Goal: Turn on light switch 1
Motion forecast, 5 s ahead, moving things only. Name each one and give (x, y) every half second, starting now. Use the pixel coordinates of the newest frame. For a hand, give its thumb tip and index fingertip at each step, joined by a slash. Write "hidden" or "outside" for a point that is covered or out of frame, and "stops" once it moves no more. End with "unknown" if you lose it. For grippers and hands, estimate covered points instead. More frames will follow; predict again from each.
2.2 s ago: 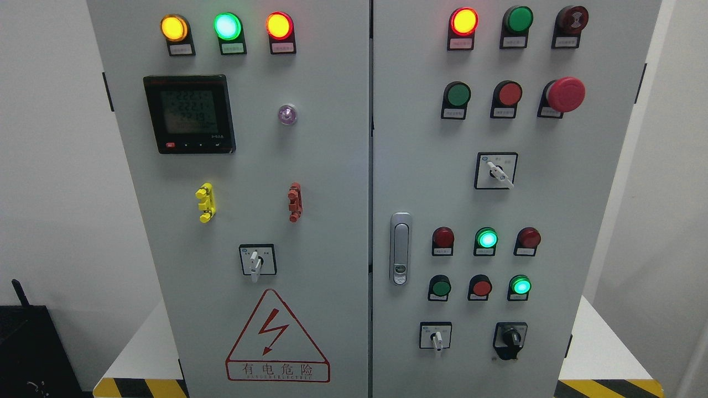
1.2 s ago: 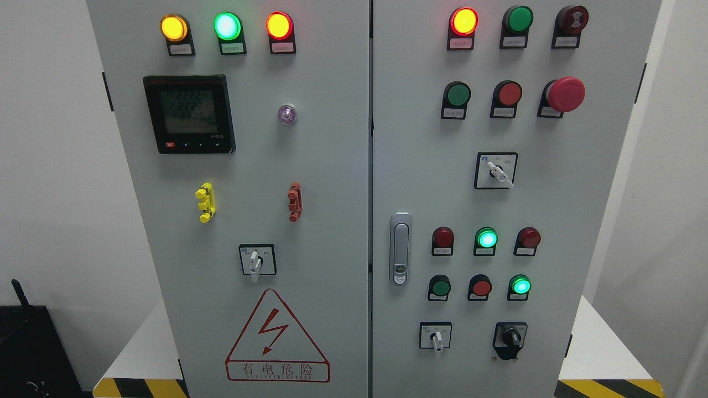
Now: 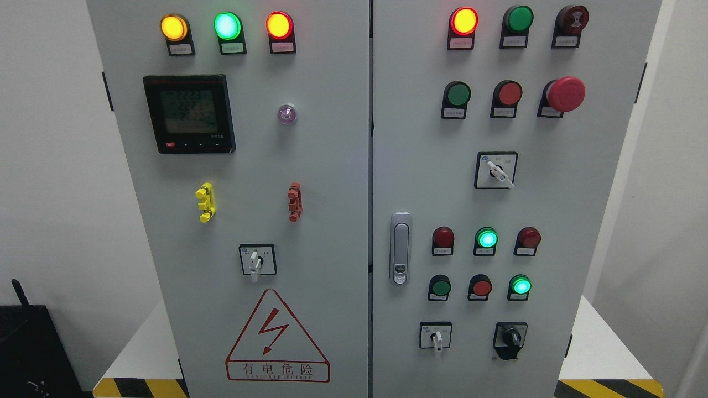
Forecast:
gray robot hand: outside outside outside (212, 364)/(196, 357) (231, 337)/(214, 330) (253, 305)/(234, 300) (263, 289)/(243, 284) (257, 283)/(240, 281) (251, 277)/(236, 279) (251, 273)/(237, 276) (255, 271)/(243, 275)

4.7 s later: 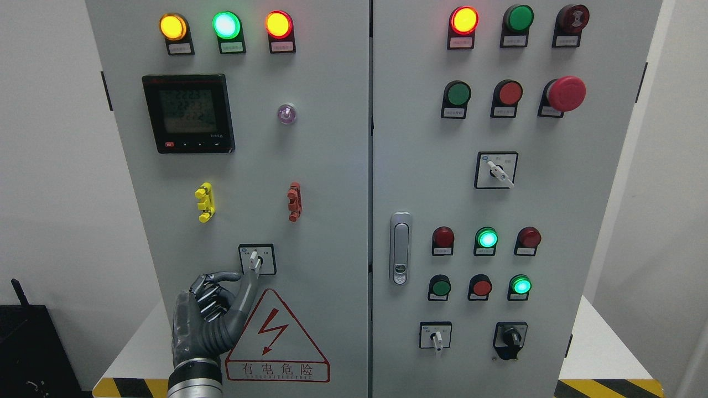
gray robot hand: (252, 272)/(239, 275) (258, 271)/(246, 274) (261, 267)/(247, 272) (262, 266)/(248, 271) (262, 265)/(249, 271) stops

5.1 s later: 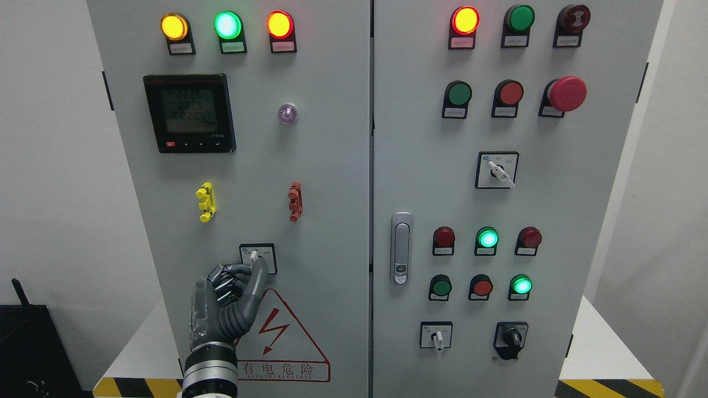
robot's left hand: (260, 279) (261, 280) (262, 280) (261, 279) (260, 278) (261, 280) (253, 308) outside outside outside outside

